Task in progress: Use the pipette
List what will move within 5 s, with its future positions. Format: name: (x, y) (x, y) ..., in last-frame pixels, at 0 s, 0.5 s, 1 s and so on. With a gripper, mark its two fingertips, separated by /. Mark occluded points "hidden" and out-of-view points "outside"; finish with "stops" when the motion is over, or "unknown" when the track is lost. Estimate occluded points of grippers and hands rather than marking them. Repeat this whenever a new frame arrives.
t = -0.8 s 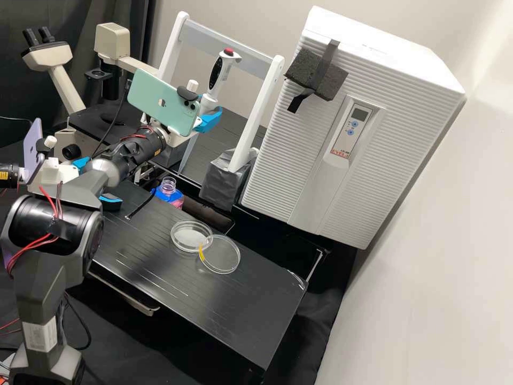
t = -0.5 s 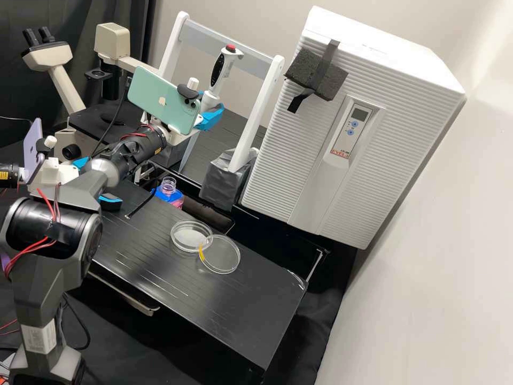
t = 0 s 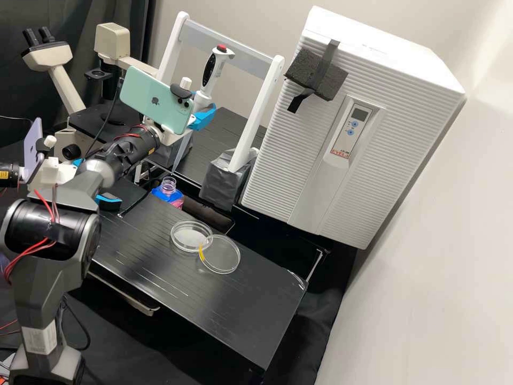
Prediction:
white pipette with red button: (200, 102) (192, 107) (192, 106) (190, 117) (190, 131) (188, 139) (185, 138) (187, 140) (199, 127) (202, 114) (205, 102)
robot's left gripper: (107, 205)/(101, 161) (108, 205)/(102, 160) (108, 205)/(102, 160) (108, 205)/(102, 160) (108, 206)/(102, 161) (107, 207)/(101, 162) (106, 206)/(100, 162) (106, 206)/(100, 162) (107, 206)/(100, 162) (107, 205)/(100, 164) (85, 236)/(99, 185)
robot's right gripper: (214, 106)/(197, 95) (206, 110)/(190, 99) (208, 108)/(192, 98) (203, 122)/(187, 112) (205, 135)/(191, 125) (200, 140)/(186, 129) (199, 140)/(185, 129) (202, 142)/(188, 131) (218, 118)/(203, 105) (216, 107)/(199, 93) (227, 104)/(208, 89)

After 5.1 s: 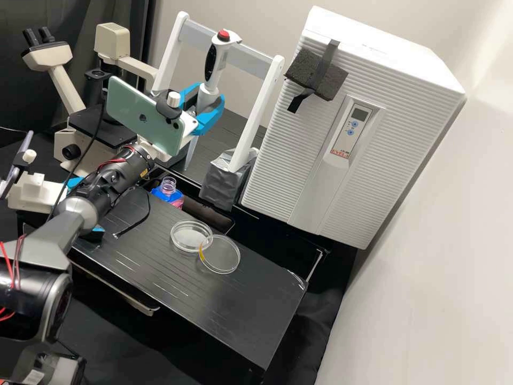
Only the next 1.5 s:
white pipette with red button: (206, 98) (220, 114) (219, 130) (218, 144)
robot's left gripper: (87, 230)/(99, 180) (83, 242)/(99, 190) (85, 242)/(100, 191) (90, 242)/(105, 190)
robot's right gripper: (221, 101)/(202, 87) (237, 115)/(218, 101) (235, 135)/(217, 122) (232, 146)/(213, 133)

